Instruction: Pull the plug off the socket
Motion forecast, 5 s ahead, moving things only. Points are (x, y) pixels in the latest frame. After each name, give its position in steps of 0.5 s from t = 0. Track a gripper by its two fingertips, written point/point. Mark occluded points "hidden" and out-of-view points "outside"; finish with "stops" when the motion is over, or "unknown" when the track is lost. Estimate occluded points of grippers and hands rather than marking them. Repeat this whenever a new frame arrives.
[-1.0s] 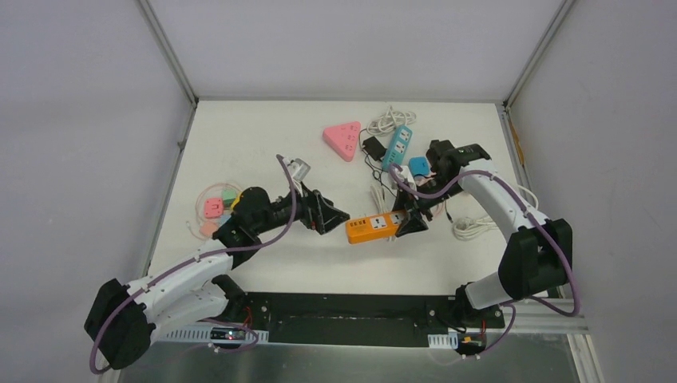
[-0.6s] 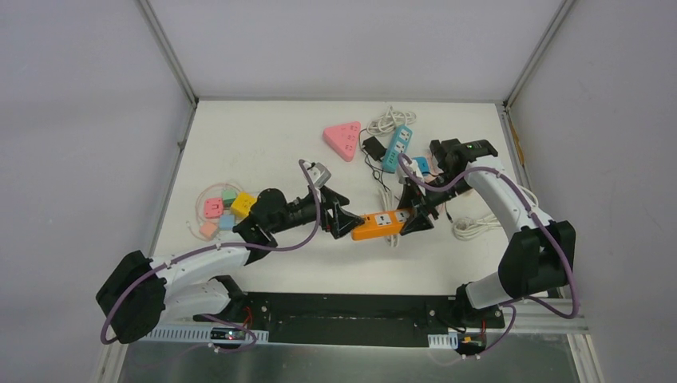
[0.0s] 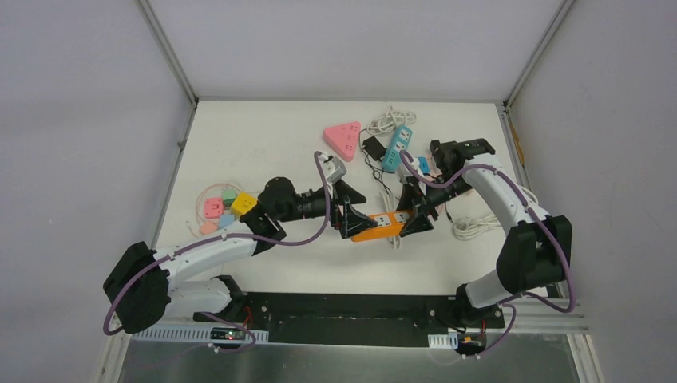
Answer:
orange power strip: (380, 225) (381, 223) (382, 221) (382, 221) (381, 220) (352, 200) (333, 159) (288, 112) (233, 113) (222, 151) (225, 166)
robot's left gripper: (370, 200)/(377, 222) (370, 213)/(377, 233) (373, 221)/(377, 234) (374, 222)/(377, 231) (370, 222)/(374, 232) (339, 199)/(344, 207) (331, 159)/(337, 165) (288, 102)/(296, 101) (228, 113)/(236, 106) (220, 153)/(226, 143) (225, 157)/(230, 147)
robot's right gripper: (400, 233)/(394, 219) (399, 231)/(393, 217) (397, 230)/(392, 217) (397, 230)/(392, 217) (401, 236)/(390, 211) (426, 217)/(428, 189) (424, 213)/(428, 190) (423, 209)/(430, 187) (425, 206)/(432, 184) stops

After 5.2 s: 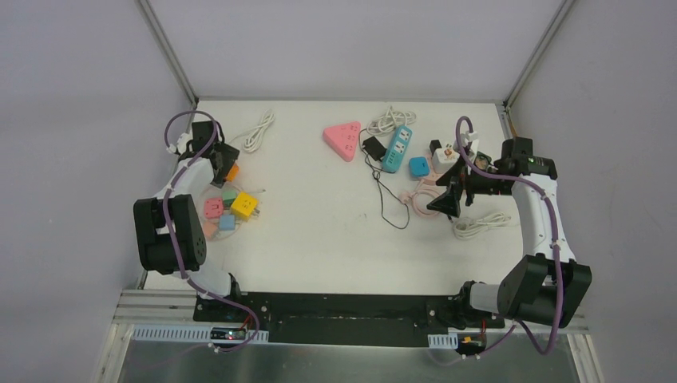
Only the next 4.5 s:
orange power strip: (226, 168) (240, 179) (237, 176) stops
robot's left gripper: (227, 169)/(235, 153) (224, 163)/(233, 146) (294, 145)/(315, 144) (315, 130)/(340, 147) (336, 125)/(358, 144) (331, 135)/(352, 151) (310, 130)/(333, 143) stops
robot's right gripper: (428, 205)/(436, 183) (428, 205)/(437, 183) (435, 204)/(446, 182) (455, 194)/(477, 175) (458, 170)/(480, 155) (481, 156)/(503, 154) (491, 145)/(511, 151) stops

